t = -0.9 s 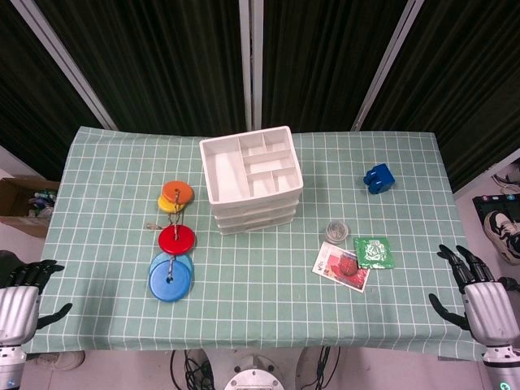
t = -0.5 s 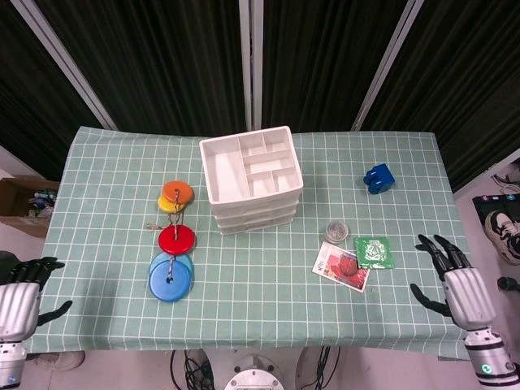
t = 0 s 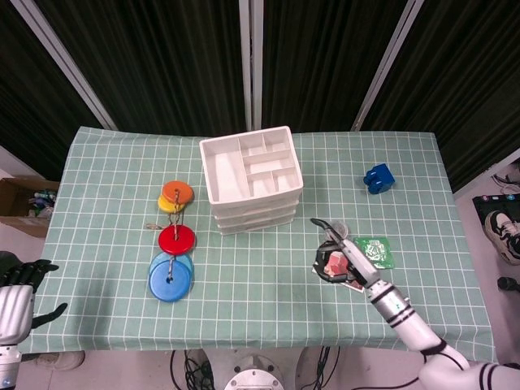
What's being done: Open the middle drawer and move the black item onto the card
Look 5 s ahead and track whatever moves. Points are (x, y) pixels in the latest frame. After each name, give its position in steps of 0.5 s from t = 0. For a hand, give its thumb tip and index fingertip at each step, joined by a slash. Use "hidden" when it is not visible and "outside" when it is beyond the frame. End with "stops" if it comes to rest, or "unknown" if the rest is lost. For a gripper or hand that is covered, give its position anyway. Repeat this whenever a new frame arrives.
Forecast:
clear plastic drawer: (253, 193) (253, 193) (250, 193) (248, 195) (249, 200) (249, 202) (249, 202) (249, 204) (250, 213) (252, 229) (253, 236)
black key fob: hidden hidden hidden hidden hidden hidden hidden hidden (255, 207) (257, 222) (258, 229)
right hand: (317, 270)/(311, 219) (271, 255)/(261, 213) (251, 249)/(239, 212) (249, 249)/(237, 214) (252, 255)/(238, 223) (262, 268)/(250, 229) (285, 256)/(271, 216) (284, 247)/(270, 216) (282, 248)/(269, 230) (287, 269)/(271, 243) (293, 273)/(274, 232)

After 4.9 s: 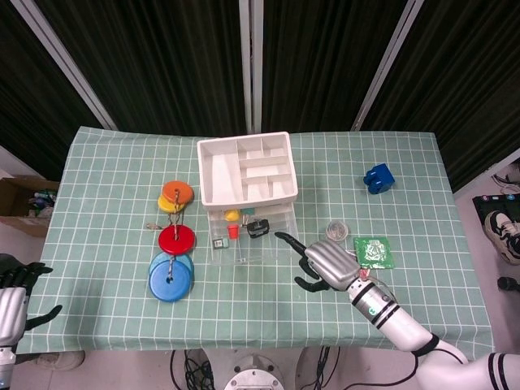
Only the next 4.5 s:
black key fob: (258, 228) (258, 229) (258, 230) (258, 231) (259, 233) (261, 233) (309, 251) (333, 259) (319, 251) (319, 251)
left hand: (61, 306)/(52, 270) (58, 311)/(47, 274) (56, 313)/(45, 277) (54, 314)/(43, 279) (54, 314)/(42, 280) (54, 314)/(42, 278) (58, 313)/(48, 277) (61, 312)/(51, 277) (62, 311)/(52, 275) (64, 308)/(54, 272)
right hand: (296, 279)/(275, 234) (286, 257)/(269, 227) (274, 245)/(257, 219) (264, 238)/(248, 214) (261, 238)/(247, 216) (262, 238)/(249, 217) (309, 257)/(300, 236) (339, 272)/(328, 245) (361, 278)/(349, 234) (409, 281)/(415, 229)

